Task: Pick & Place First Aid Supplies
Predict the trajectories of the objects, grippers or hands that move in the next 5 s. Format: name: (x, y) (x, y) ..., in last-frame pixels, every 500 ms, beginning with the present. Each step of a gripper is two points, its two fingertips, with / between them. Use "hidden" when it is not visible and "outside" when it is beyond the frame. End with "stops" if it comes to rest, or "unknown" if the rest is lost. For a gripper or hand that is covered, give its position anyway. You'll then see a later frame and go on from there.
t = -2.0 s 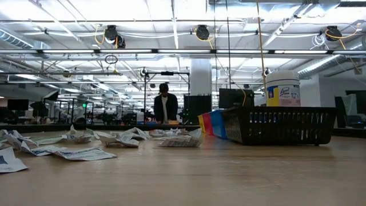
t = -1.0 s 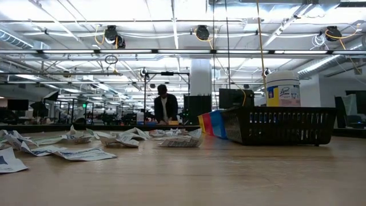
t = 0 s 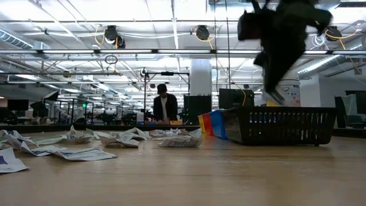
robot's left gripper: outside outside outside outside outside (64, 28)/(76, 19) (22, 98)/(46, 100) outside/(23, 145) (34, 130)/(36, 130) (108, 29)/(108, 28) outside
robot's right gripper: (270, 92)/(270, 92) (275, 100)/(270, 102) (214, 18)/(212, 39) outside outside outside outside outside outside outside outside

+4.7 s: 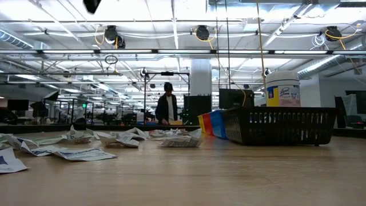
white and blue packet: hidden hidden hidden hidden (247, 46) (245, 97) (243, 104) hidden hidden hidden hidden
robot's right gripper: outside outside outside outside (246, 53)/(246, 53) (250, 105)/(250, 105) (248, 108)/(245, 107) (249, 107)/(243, 107) (225, 60)/(223, 66) (222, 44)/(220, 52) (223, 43)/(221, 52)

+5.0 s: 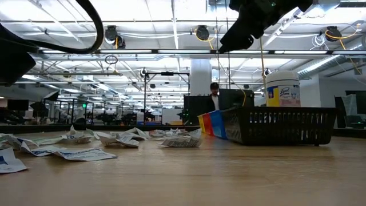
white first aid packet: hidden hidden (35, 6) hidden hidden hidden hidden hidden hidden (236, 107) hidden
robot's left gripper: outside outside outside outside outside outside outside outside outside outside (103, 4)/outside
robot's right gripper: (223, 43)/(221, 52) (214, 27)/(213, 36) (217, 3)/(213, 18) outside outside outside outside (235, 22)/(235, 22) (240, 95)/(240, 95) (239, 100)/(237, 102) (206, 38)/(206, 48)

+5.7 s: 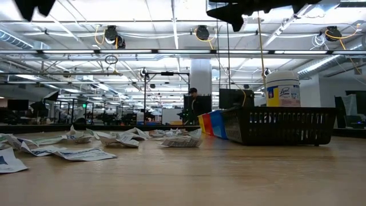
robot's left gripper: (15, 21)/(32, 18) outside/(6, 87) outside outside outside outside outside outside outside outside outside
robot's right gripper: (210, 1)/(208, 14) outside/(208, 12) outside/(209, 11) outside/(210, 5) outside outside outside outside outside outside outside

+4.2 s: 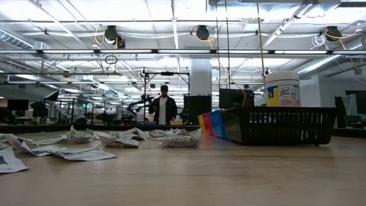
white first aid packet: hidden hidden hidden hidden hidden hidden hidden hidden (220, 6) (227, 48) (237, 100)
robot's right gripper: outside outside outside outside outside outside outside outside outside (240, 66)/(240, 66) (247, 106)/(246, 106)

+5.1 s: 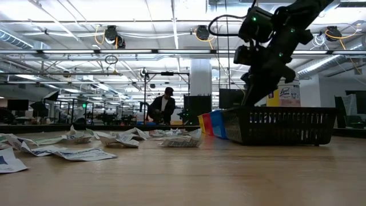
bent white and blue packet: (41, 149) (41, 149) (41, 149) (41, 149) (41, 149) (41, 149) (41, 149) (41, 149) (47, 147) (94, 34) hidden
robot's left gripper: outside outside outside outside outside (67, 10)/outside (51, 86)/outside (46, 140)/outside (23, 154)/(21, 154) (85, 30)/(85, 30) outside
robot's right gripper: (247, 106)/(246, 106) (224, 63)/(222, 68) outside outside outside outside outside outside outside outside outside

